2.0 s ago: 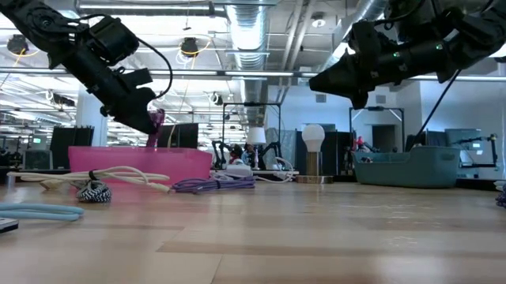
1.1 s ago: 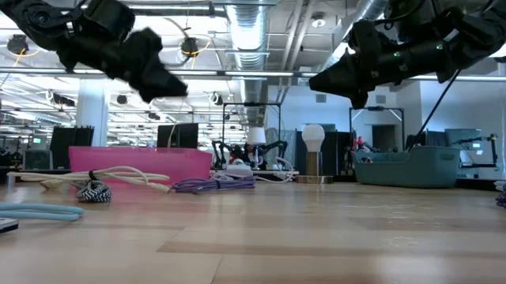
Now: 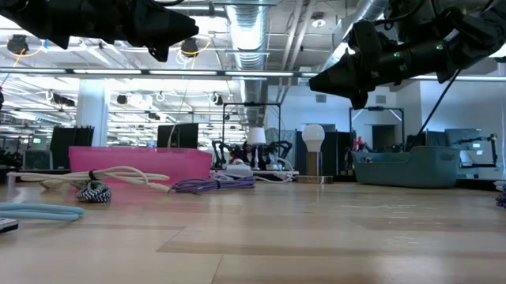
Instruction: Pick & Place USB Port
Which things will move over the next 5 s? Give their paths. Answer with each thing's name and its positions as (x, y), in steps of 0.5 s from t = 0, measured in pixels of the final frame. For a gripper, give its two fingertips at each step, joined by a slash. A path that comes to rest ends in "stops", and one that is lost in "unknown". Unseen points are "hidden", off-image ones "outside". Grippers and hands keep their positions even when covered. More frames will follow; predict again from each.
light purple cable bundle: (214, 184) (214, 184) (214, 184) (214, 184) (214, 184) (214, 184) (214, 184) (214, 184) (220, 177) (229, 167) (238, 156)
robot's left gripper: (200, 41)/(197, 37) (200, 41)/(197, 36) (224, 71)/(225, 67) (225, 112)/(229, 108) (221, 156)/(230, 152) (225, 175)/(234, 172) (225, 175)/(235, 172) (224, 175)/(235, 171) (223, 192)/(234, 187) (232, 197)/(238, 195) (248, 175)/(248, 175)
robot's right gripper: (309, 83)/(309, 86) (309, 82)/(309, 86) (308, 81)/(309, 84) (310, 89)/(311, 92) (310, 91)/(311, 94) stops

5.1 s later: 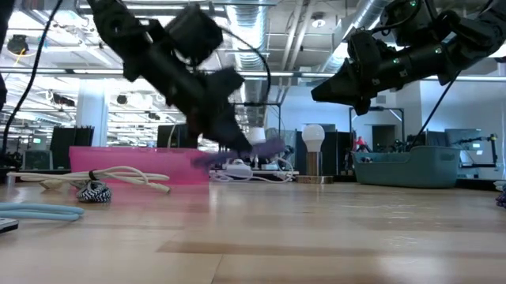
light purple cable bundle: (240, 154) (233, 128) (227, 102) (230, 91) (233, 81) (236, 73) (234, 74) (255, 82) (318, 97) (380, 111) (405, 133)
robot's left gripper: (253, 156)/(254, 156) (246, 90)/(246, 90) (236, 103)/(236, 103) (242, 83)/(242, 83) (244, 74)/(244, 73) (244, 75)/(244, 75) (244, 76)/(243, 75) (235, 65)/(235, 61) (221, 70)/(220, 66) stops
robot's right gripper: (311, 93)/(311, 97) (311, 93)/(311, 96) (313, 102)/(314, 105) (294, 65)/(297, 74) (251, 63)/(258, 74) (249, 53)/(254, 61) (251, 57)/(252, 58) (270, 62)/(270, 62) (337, 76)/(338, 76) (382, 88)/(382, 88) (404, 112)/(404, 112)

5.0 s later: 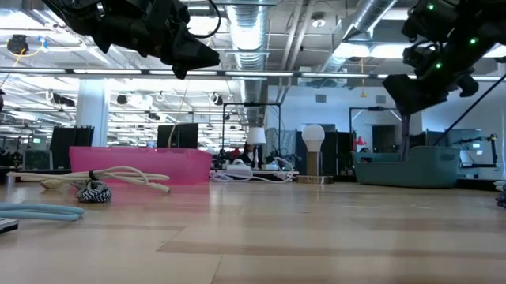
light purple cable bundle: (405, 133) (414, 144) (415, 145) hidden hidden hidden hidden hidden hidden hidden hidden
robot's left gripper: (221, 70)/(220, 66) (221, 71)/(220, 67) (221, 71)/(220, 67) (220, 71)/(219, 68) (220, 71)/(219, 67) (221, 69)/(220, 65) (207, 50)/(206, 48) (206, 47)/(205, 45) (206, 48)/(205, 46) (204, 53)/(203, 51) (204, 53)/(203, 51)
robot's right gripper: (404, 112)/(404, 112) (410, 125)/(412, 125) (395, 119)/(409, 117) (372, 81)/(385, 82) (363, 70)/(363, 75) (363, 67)/(363, 71) (360, 60)/(360, 66) (430, 97)/(433, 106) (502, 103)/outside outside outside

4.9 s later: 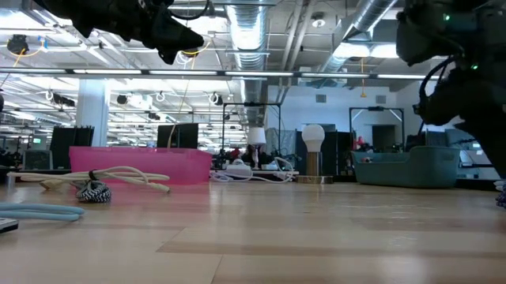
white cable bundle: (501, 186) (504, 186) hidden (462, 120) (435, 109) (413, 108) (407, 116) (400, 130) (394, 145) (392, 149) (386, 155)
robot's right gripper: outside outside outside (457, 139)/(457, 139) (401, 99)/(401, 99) (384, 92)/(384, 92) (383, 99)/(383, 99) (388, 124)/(388, 124) (389, 144)/(389, 144) (388, 148)/(388, 148) (377, 142)/(380, 142)

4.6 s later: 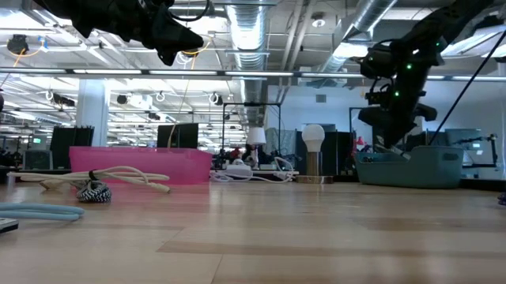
white cable bundle: (391, 150) (385, 156) (379, 162) stops
dark purple cable bundle: (504, 199) (504, 199) (504, 199) (504, 199) (504, 199) (504, 199) (504, 199) (503, 199) (501, 197) (497, 191) (483, 165)
robot's left gripper: (204, 54)/(203, 52) (204, 54)/(203, 52) (204, 54)/(203, 52) (204, 54)/(203, 52) (204, 54)/(203, 52) (204, 54)/(203, 52) (204, 54)/(203, 52) (204, 54)/(203, 52) (204, 55)/(203, 53) (201, 67)/(200, 65) (200, 68)/(200, 67)
robot's right gripper: (384, 147)/(386, 147) (374, 139)/(377, 139) (363, 116)/(365, 117) (406, 104)/(408, 107) (449, 86)/(448, 91) (465, 92)/(463, 96) outside outside outside outside outside

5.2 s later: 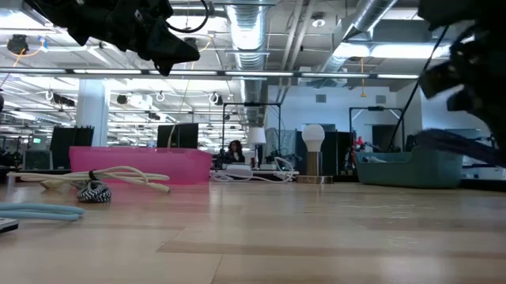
dark purple cable bundle: (471, 148) (409, 119) (355, 90) (314, 64) (297, 41) (290, 36) (269, 44) (253, 48) (241, 47) (226, 50) (223, 53)
robot's left gripper: (201, 67)/(200, 66) (202, 65)/(201, 63) (202, 64)/(201, 63) (202, 64)/(201, 63) (202, 64)/(201, 62) (223, 56)/(221, 51) (230, 49)/(227, 42) (230, 51)/(227, 43) (231, 48)/(227, 39) (231, 47)/(227, 38) (230, 44)/(228, 39)
robot's right gripper: outside (419, 128)/(419, 128) (346, 96)/(346, 96) (309, 72)/(309, 72) (294, 51)/(294, 51) (289, 41)/(289, 41) (265, 65)/(265, 65) (249, 51)/(249, 51) (235, 64)/(235, 64) (221, 58)/(221, 58) (218, 62)/(218, 62)

